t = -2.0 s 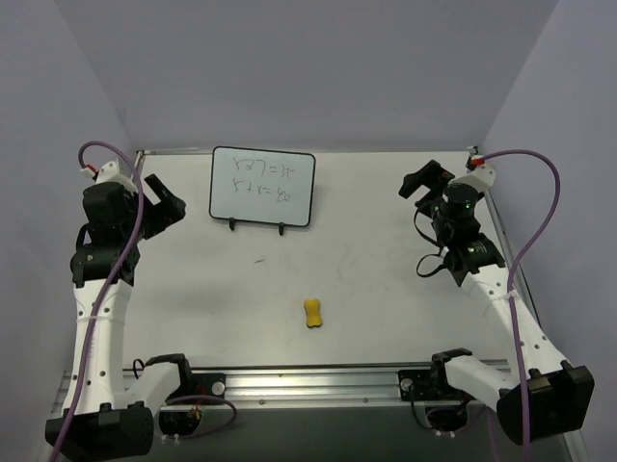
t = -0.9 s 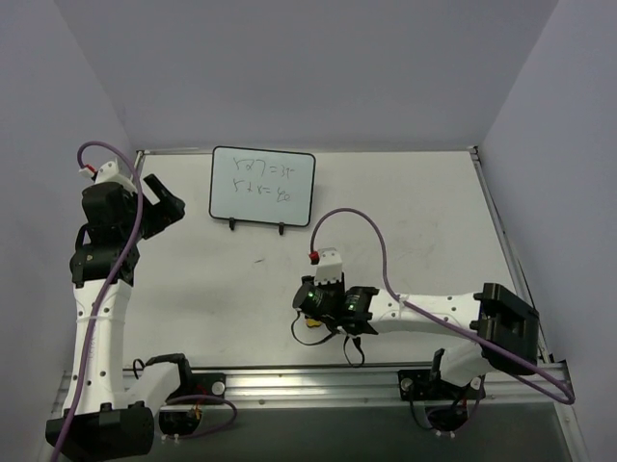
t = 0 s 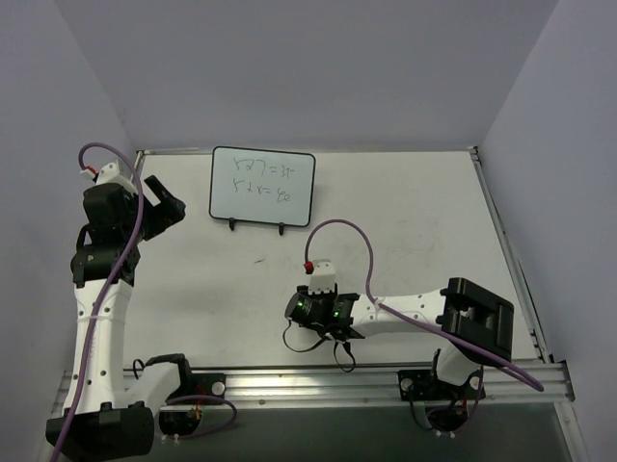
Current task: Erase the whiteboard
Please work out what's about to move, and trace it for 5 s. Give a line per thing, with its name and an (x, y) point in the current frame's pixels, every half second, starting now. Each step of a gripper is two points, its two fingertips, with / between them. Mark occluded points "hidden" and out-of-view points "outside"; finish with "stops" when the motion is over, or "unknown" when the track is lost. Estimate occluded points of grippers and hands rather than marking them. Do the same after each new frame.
robot's left gripper: (153, 218)/(182, 203) (153, 218)/(181, 203) (153, 219)/(182, 203) (153, 219)/(182, 203) (153, 219)/(182, 203) (153, 219)/(181, 203) (153, 219)/(182, 203) (166, 218)/(189, 198) (180, 186)/(197, 170) (181, 131)/(195, 122) (192, 150)/(202, 144)
robot's right gripper: (306, 312)/(320, 311) (307, 314)/(320, 312) (308, 313)/(321, 311) (307, 312)/(320, 310) (308, 310)/(320, 308) (308, 312)/(319, 310) (310, 312)/(319, 310) (321, 280)/(330, 280) (340, 242)/(349, 243) (339, 235)/(348, 235) (337, 233)/(346, 234)

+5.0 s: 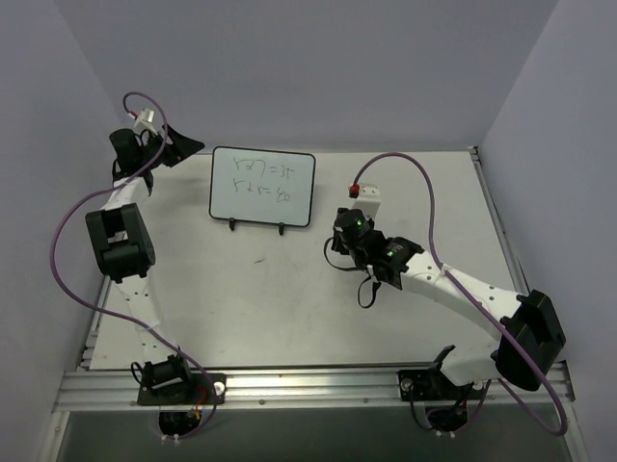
robot's left gripper: (192, 149)/(202, 144) (206, 152)/(214, 148) (218, 152)/(225, 149) (223, 162)/(227, 159) (227, 171)/(230, 168) (230, 185)/(232, 184) (233, 193)/(235, 188) (223, 191)/(226, 186) (218, 196)/(220, 191) stops
robot's right gripper: (337, 233)/(346, 234) (337, 234)/(346, 234) (338, 234)/(346, 234) (339, 236)/(348, 236) (340, 239)/(349, 239) (340, 239)/(349, 240) (335, 241)/(343, 241) (335, 240)/(343, 240) (333, 238)/(341, 238) (322, 227)/(330, 227) (306, 213)/(314, 213)

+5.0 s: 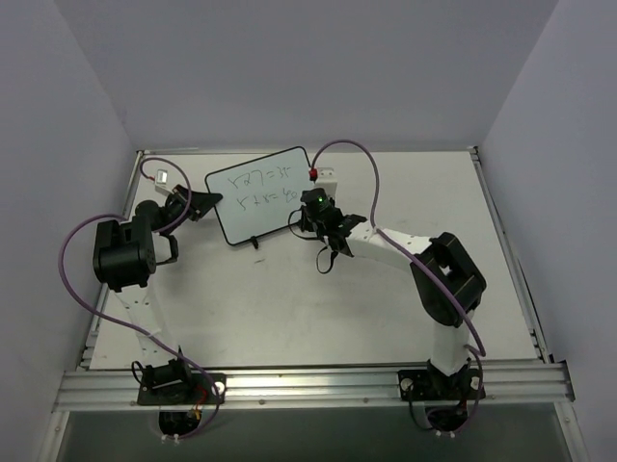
robot's right gripper: (307, 214)/(315, 214) (303, 196)/(311, 195) (300, 187)/(307, 187) (281, 189)/(288, 188) (270, 198)/(278, 197) (301, 187)/(308, 187) (291, 193)/(298, 193) (285, 203)/(292, 202) (308, 191)/(315, 192) (260, 206)/(267, 204) (246, 209)/(254, 207)

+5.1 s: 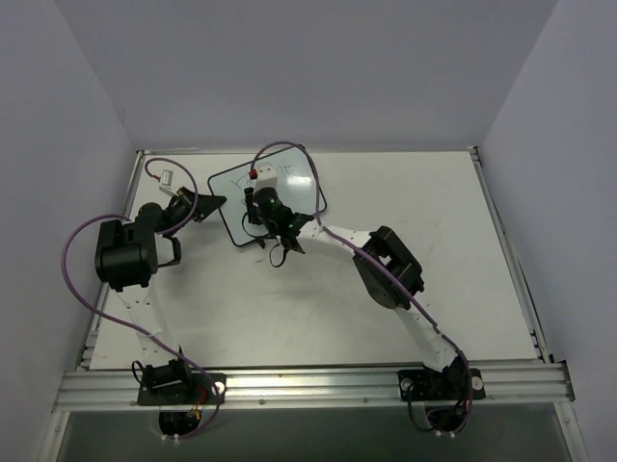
robot's right gripper: (251, 206)/(258, 204) (271, 190)/(278, 189) (244, 208)/(252, 206) (239, 214)/(246, 211) (267, 187)/(275, 186) (245, 199)/(252, 197) (234, 208)/(241, 205) (275, 176)/(283, 175) (292, 169)/(299, 169) (270, 172)/(277, 170) (231, 196)/(238, 193)

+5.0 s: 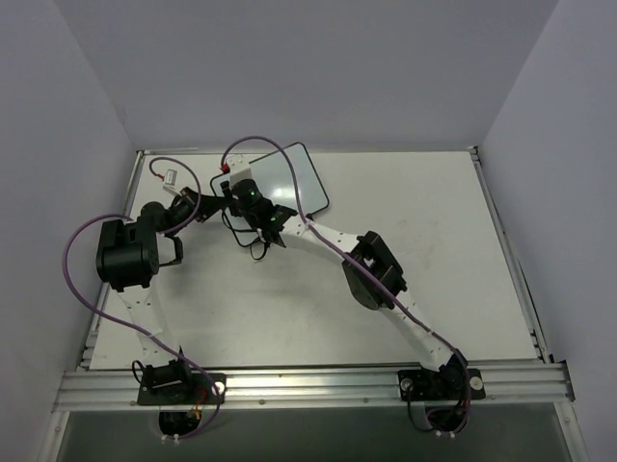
robot's right gripper: (231, 196)/(238, 193) (255, 175)/(262, 173) (290, 163)/(298, 162) (294, 164)/(301, 164) (237, 189)/(244, 186) (235, 189)/(242, 186) (253, 175)/(260, 173) (230, 194)/(237, 190) (278, 176)/(285, 174) (295, 174)/(303, 174) (294, 179)/(301, 179)

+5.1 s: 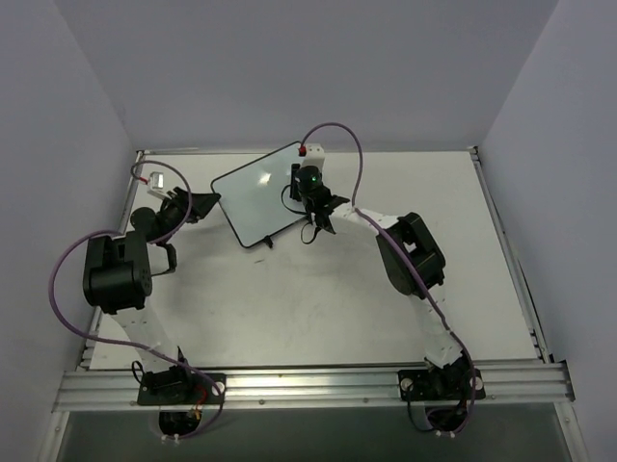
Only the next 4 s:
robot's left gripper: (213, 196)/(219, 194) (173, 190)/(185, 182) (175, 189)/(191, 179) (170, 190)/(188, 180) (170, 193)/(189, 184) (171, 195)/(191, 187) (170, 201)/(191, 195) (165, 156)/(196, 145) (172, 140)/(206, 132)
robot's right gripper: (294, 183)/(301, 182) (304, 184)/(311, 184) (391, 189)/(399, 192) (398, 223)/(406, 226) (388, 223)/(412, 236) (386, 192)/(419, 207) (384, 177)/(422, 188) (366, 120)/(405, 131) (362, 97)/(403, 107)

